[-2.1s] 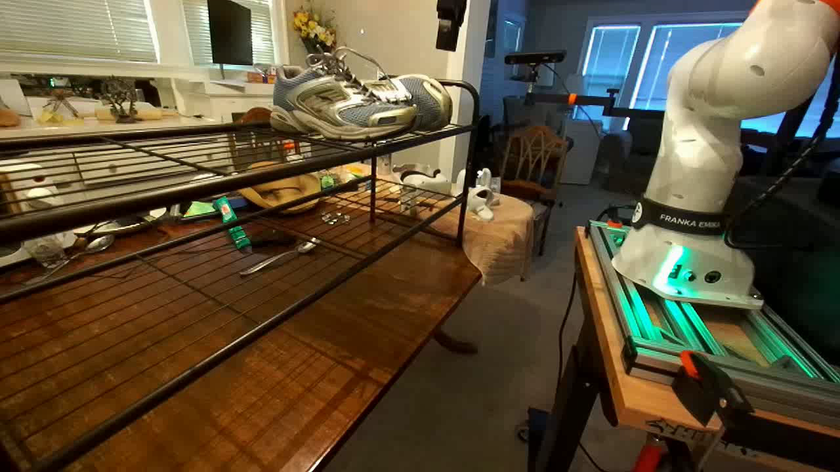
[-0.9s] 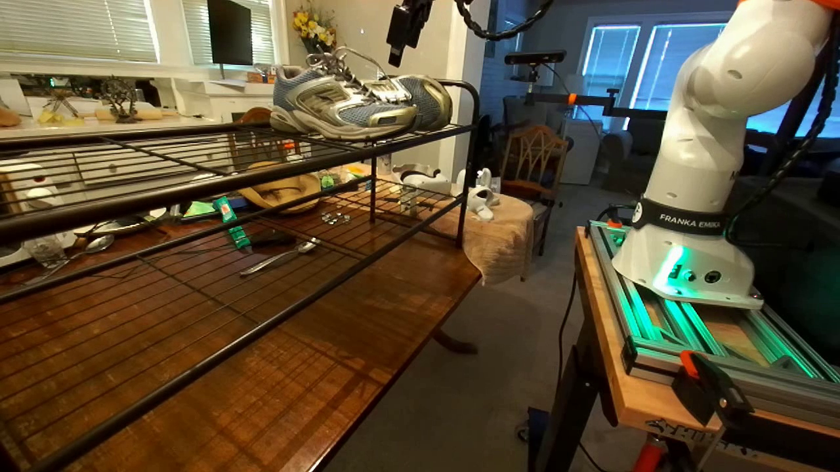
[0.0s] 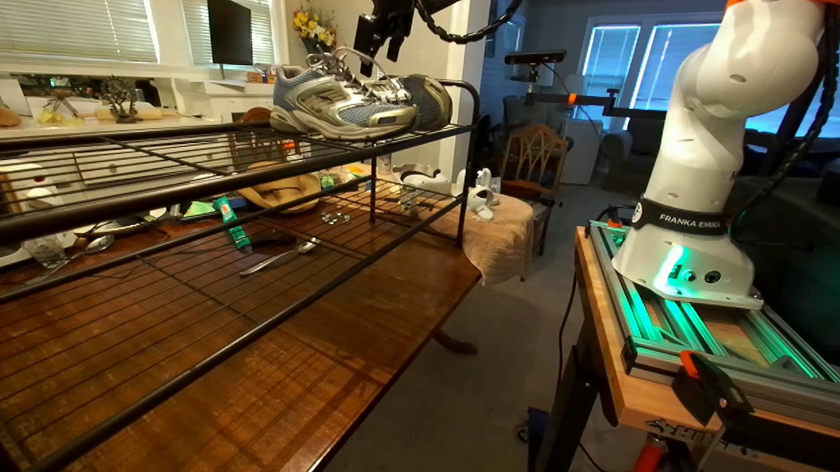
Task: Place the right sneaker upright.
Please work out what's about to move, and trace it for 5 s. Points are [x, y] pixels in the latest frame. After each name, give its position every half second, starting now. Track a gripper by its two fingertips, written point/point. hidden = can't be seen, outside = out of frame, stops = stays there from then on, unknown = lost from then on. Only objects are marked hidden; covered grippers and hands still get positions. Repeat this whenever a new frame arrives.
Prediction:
gripper: [390, 59]/[366, 74] [382, 62]/[358, 76] [377, 70]/[353, 84] [371, 78]/[356, 89] [371, 77]/[360, 88] [381, 69]/[361, 88] [385, 76]/[369, 92] [385, 81]/[377, 88] [397, 77]/[395, 78] [411, 65]/[394, 78] [419, 71]/[388, 86]

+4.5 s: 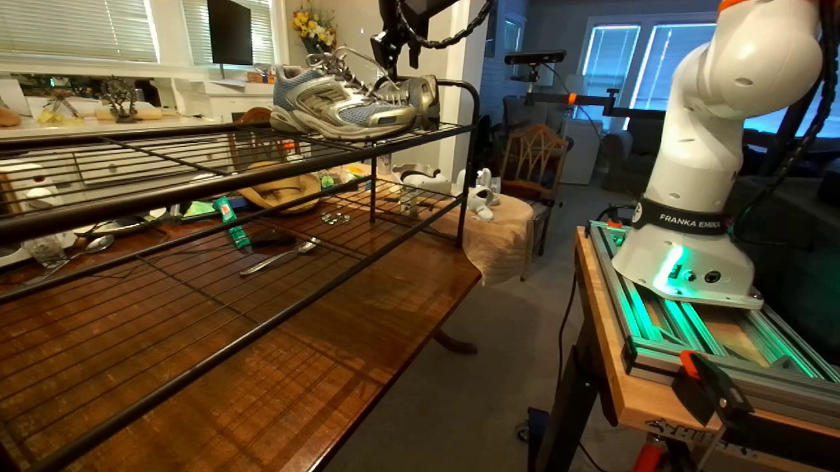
gripper: [412, 66]/[394, 79] [419, 72]/[388, 86] [423, 76]/[390, 88] [423, 81]/[391, 93] [417, 84]/[398, 92] [410, 83]/[393, 88] [390, 80]/[373, 80] [391, 85]/[377, 81] [396, 84]/[383, 82] [385, 81]/[372, 74] [382, 81]/[371, 71]

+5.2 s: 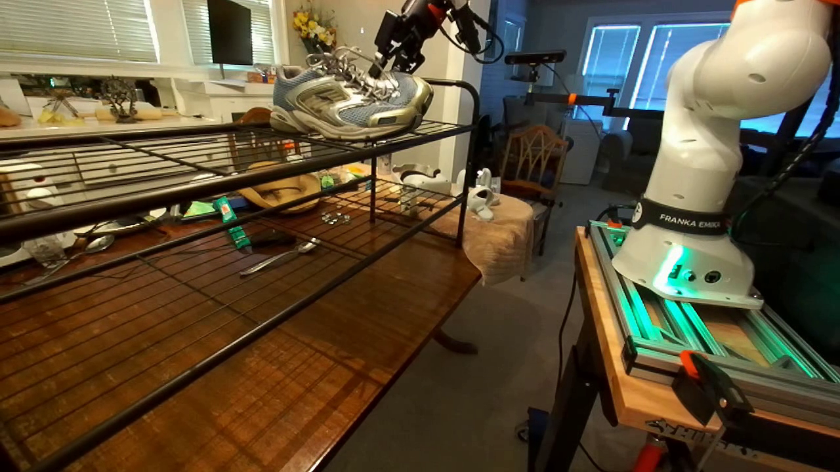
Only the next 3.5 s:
gripper: [384, 88]/[374, 78] [388, 93]/[377, 81] [404, 93]/[389, 81] [405, 75]/[390, 72] [402, 50]/[384, 48] [406, 46]/[387, 42] [407, 16]/[387, 8] [413, 5]/outside

